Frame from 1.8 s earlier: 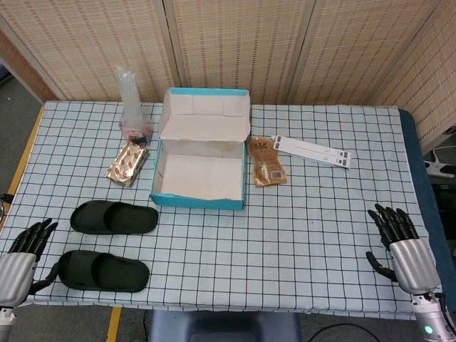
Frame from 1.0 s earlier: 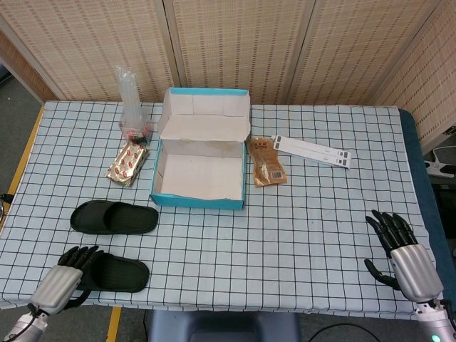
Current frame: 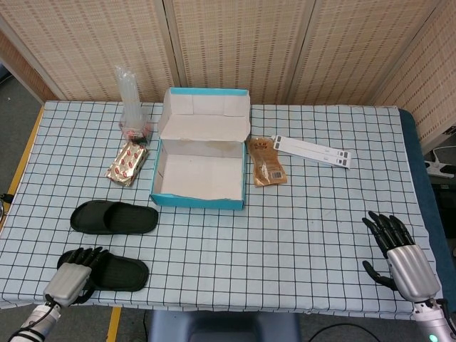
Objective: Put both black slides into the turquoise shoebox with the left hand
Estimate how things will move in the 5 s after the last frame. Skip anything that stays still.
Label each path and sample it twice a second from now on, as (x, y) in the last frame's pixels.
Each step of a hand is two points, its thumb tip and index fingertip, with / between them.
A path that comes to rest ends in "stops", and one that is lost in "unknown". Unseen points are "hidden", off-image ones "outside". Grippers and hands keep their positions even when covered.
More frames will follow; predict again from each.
black slide sandal: (103, 271) (103, 270) (106, 252) (117, 229) (179, 179) (200, 157) (195, 165) (199, 172) stops
left hand: (93, 288)/(108, 251) (96, 286)/(110, 252) (98, 269)/(108, 235) (108, 247)/(115, 212) (162, 196)/(177, 164) (187, 172)/(199, 143) (184, 178)/(196, 150) (190, 184)/(202, 156) (194, 183)/(207, 152) (196, 181)/(211, 147) (167, 201)/(186, 160)
right hand: (364, 261)/(363, 219) (363, 261)/(362, 219) (363, 261)/(362, 219) (363, 261)/(361, 219) (368, 255)/(368, 212) (375, 252)/(377, 209) (377, 251)/(378, 208) (375, 252)/(377, 209) (375, 253)/(377, 210) (374, 255)/(376, 211) (371, 259)/(371, 215)

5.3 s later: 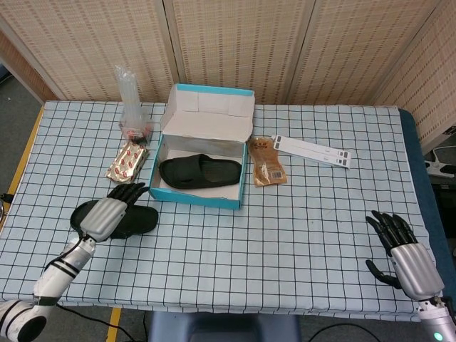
black slide sandal: (114, 217) (114, 217) (114, 217) (114, 216) (114, 214) (130, 199) (182, 182) (216, 176) (218, 179) (210, 181) (212, 175)
left hand: (129, 234)/(149, 188) (111, 236)/(123, 200) (106, 237)/(117, 200) (105, 232)/(115, 199) (105, 230)/(113, 202) (119, 218)/(127, 189) (167, 197)/(179, 169) (202, 189)/(214, 164) (207, 192)/(219, 168) (204, 194)/(215, 172) (203, 190)/(214, 166)
right hand: (368, 261)/(366, 217) (363, 266)/(361, 222) (363, 265)/(360, 222) (361, 266)/(358, 222) stops

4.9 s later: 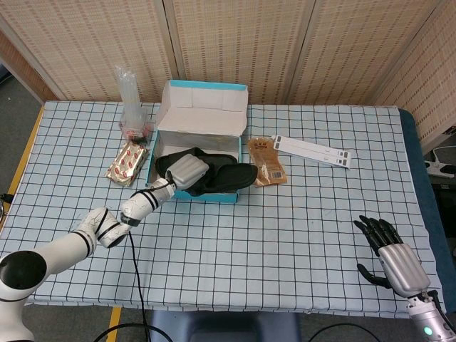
black slide sandal: (196, 165) (195, 165) (193, 164) (190, 164) (182, 164) (190, 165) (191, 163) (189, 158) (195, 155) stops
black slide sandal: (213, 177) (207, 169) (193, 172) (187, 177) (180, 180) (189, 180) (190, 177) (187, 172) (194, 168) stops
turquoise shoebox: (197, 144) (197, 143) (195, 143) (192, 143) (187, 143) (190, 146) (192, 145) (190, 138) (195, 136) stops
left hand: (204, 191)/(215, 168) (197, 184)/(207, 156) (183, 187)/(195, 165) (181, 192)/(192, 172) (178, 194)/(190, 175) (184, 194)/(195, 173) (178, 192)/(190, 168) (175, 200)/(189, 167) (179, 194)/(192, 160) (153, 200)/(165, 163) (87, 234)/(88, 195)
right hand: (358, 264)/(354, 222) (358, 265)/(354, 222) (358, 266)/(353, 223) (356, 267)/(351, 224) (356, 266)/(351, 223) (356, 268)/(351, 224) (356, 269)/(351, 226) (356, 270)/(351, 226) (356, 270)/(351, 226) (358, 267)/(354, 224) (367, 260)/(366, 218)

